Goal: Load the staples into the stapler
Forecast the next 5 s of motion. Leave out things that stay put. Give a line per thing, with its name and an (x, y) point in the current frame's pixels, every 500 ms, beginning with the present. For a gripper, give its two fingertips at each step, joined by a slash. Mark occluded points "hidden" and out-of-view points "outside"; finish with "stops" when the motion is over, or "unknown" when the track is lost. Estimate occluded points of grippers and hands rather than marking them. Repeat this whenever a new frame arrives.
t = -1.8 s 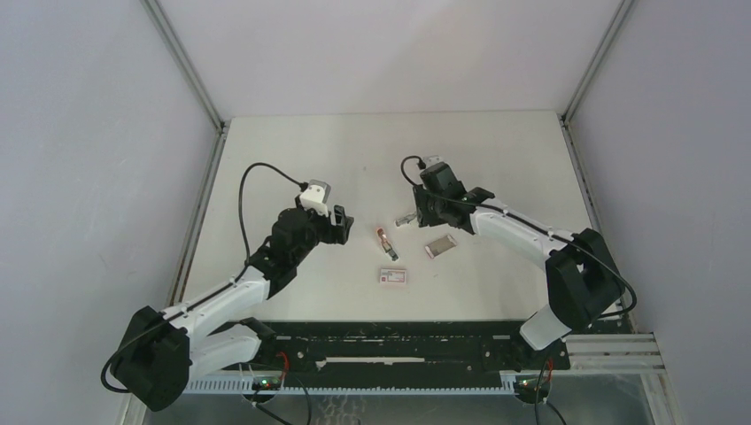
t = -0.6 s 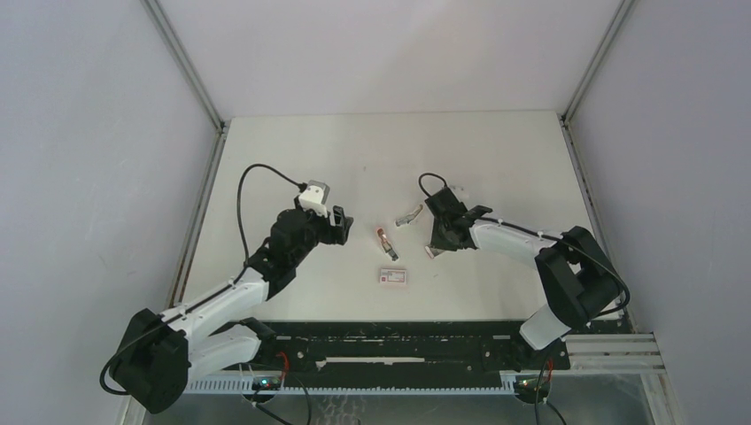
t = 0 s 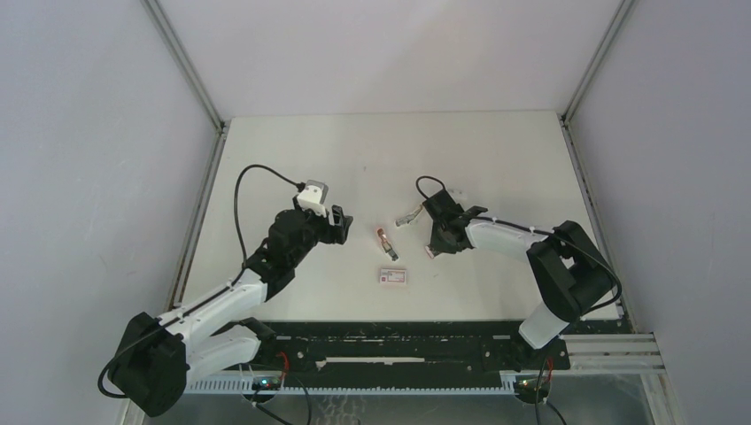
robot's right gripper: (436, 248)/(440, 249) (436, 247)/(437, 247) (437, 239)/(437, 239) (436, 243)/(440, 243) (436, 247)/(441, 247) (436, 247)/(440, 247) (434, 246)/(439, 246) (434, 248)/(439, 248) (438, 249)/(441, 249) (436, 245)/(436, 245) (410, 268)/(410, 268)

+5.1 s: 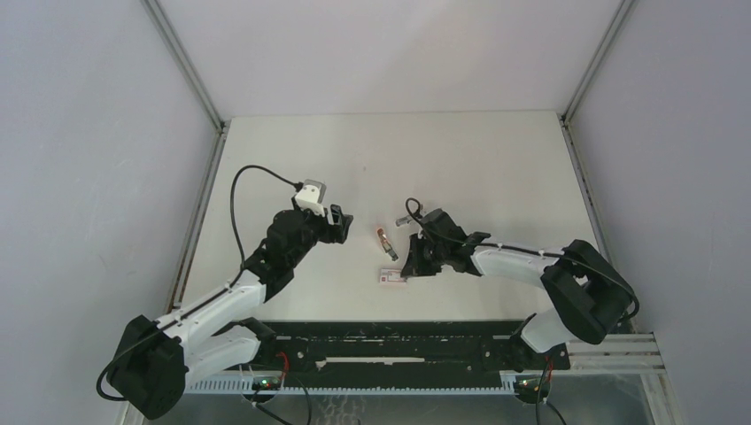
robot's left gripper: (328, 210)/(351, 216) (328, 209)/(351, 215) (328, 209)/(351, 215) (328, 209)/(351, 215) (328, 209)/(351, 215) (347, 214)/(368, 224) (412, 262)/(428, 272) (414, 272)/(426, 277) (413, 278)/(422, 281) stops
robot's right gripper: (403, 273)/(404, 273) (404, 279)/(404, 279) (409, 285)/(410, 285) (412, 285)/(413, 286) (419, 283)/(422, 283) (428, 280)/(432, 280) (455, 253)/(463, 255) stops

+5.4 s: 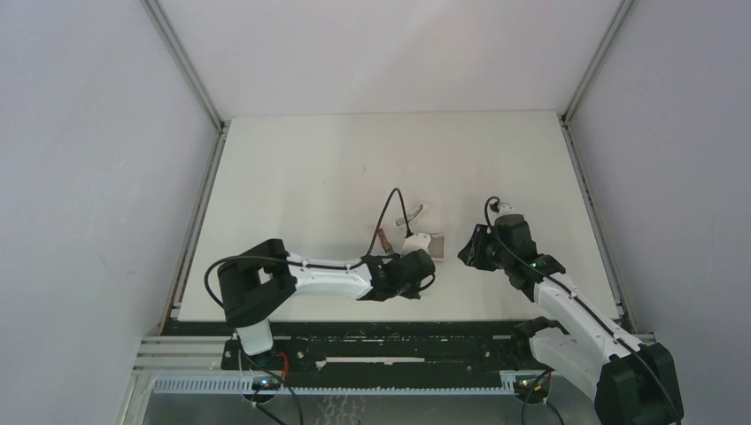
robot's left gripper: (415, 285)/(417, 286) (423, 270)/(424, 270) (423, 276)/(430, 289) (422, 277)/(426, 293) (419, 280)/(423, 295) (419, 283)/(422, 294) (418, 288)/(420, 294) (419, 288)/(423, 297) (409, 284)/(421, 293) (415, 285)/(430, 291) (414, 293)/(425, 297)

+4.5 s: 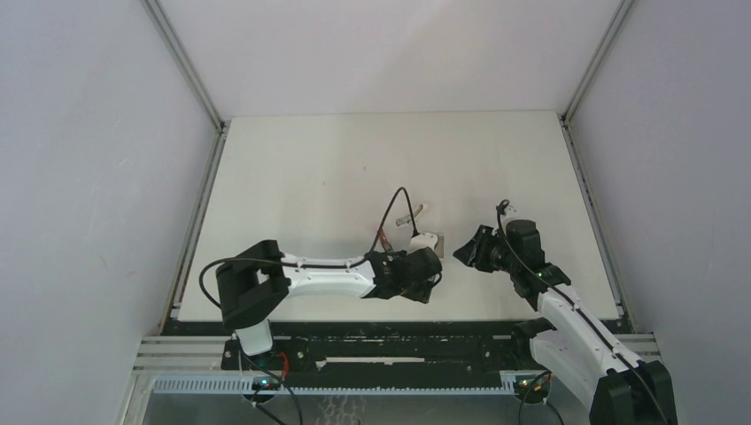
robot's left gripper: (414, 287)/(429, 292) (415, 293)/(426, 297) (417, 294)/(422, 296) (419, 296)/(421, 297) (415, 275)/(416, 276) (412, 250)/(413, 250) (411, 255)/(412, 256) stops
robot's right gripper: (456, 253)/(463, 254) (457, 253)/(465, 254) (459, 253)/(466, 255) (460, 253)/(467, 255) (451, 250)/(457, 251) (431, 241)/(433, 238) (416, 249)/(415, 243) (413, 252)/(412, 249) stops

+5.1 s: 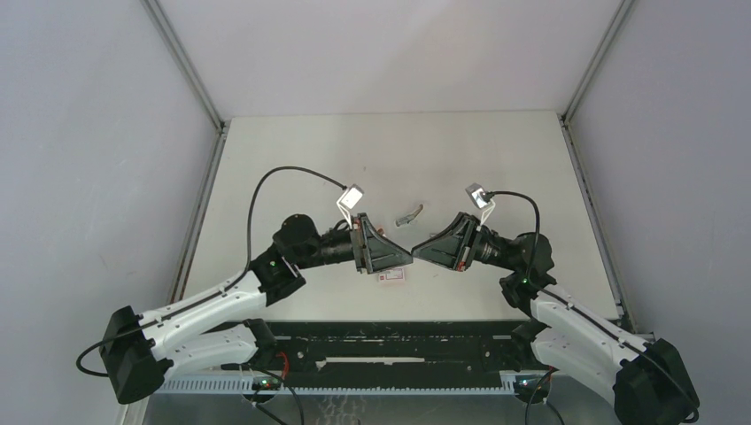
robot's left gripper: (410, 254)/(412, 257) (385, 226)/(398, 231) (394, 198)/(412, 202) (394, 211)/(411, 215) (398, 217)/(414, 221) (410, 232)/(422, 237) (401, 235)/(413, 241) (364, 195)/(381, 200) (328, 215)/(348, 217) stops
robot's right gripper: (412, 251)/(412, 250) (430, 234)/(430, 233) (442, 242)/(444, 241) (446, 240)/(449, 239) (446, 240)/(449, 239) (446, 240)/(449, 240) (443, 233)/(446, 232) (421, 218)/(424, 217) (415, 222)/(419, 220) stops

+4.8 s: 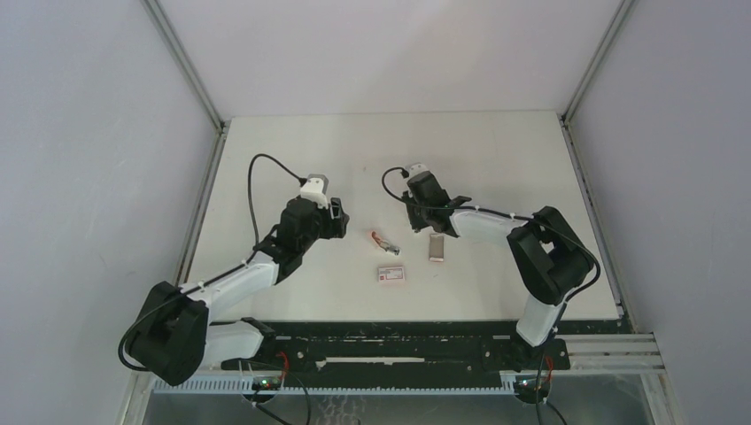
robot's left gripper: (327, 214)/(347, 216) (327, 214)/(347, 216) (328, 215)/(347, 217) (328, 215)/(347, 217) (328, 215)/(347, 218) (328, 215)/(347, 218) (328, 215)/(347, 218) (328, 216)/(347, 218) (328, 215)/(348, 218) (354, 220)/(370, 224) (368, 234)/(382, 238)
robot's right gripper: (411, 219)/(415, 218) (412, 220)/(416, 219) (412, 219)/(416, 218) (413, 219)/(416, 218) (412, 220)/(415, 219) (412, 219)/(415, 218) (412, 219)/(415, 218) (411, 219)/(415, 217) (409, 222)/(418, 218) (406, 223)/(417, 220) (396, 249)/(404, 249)

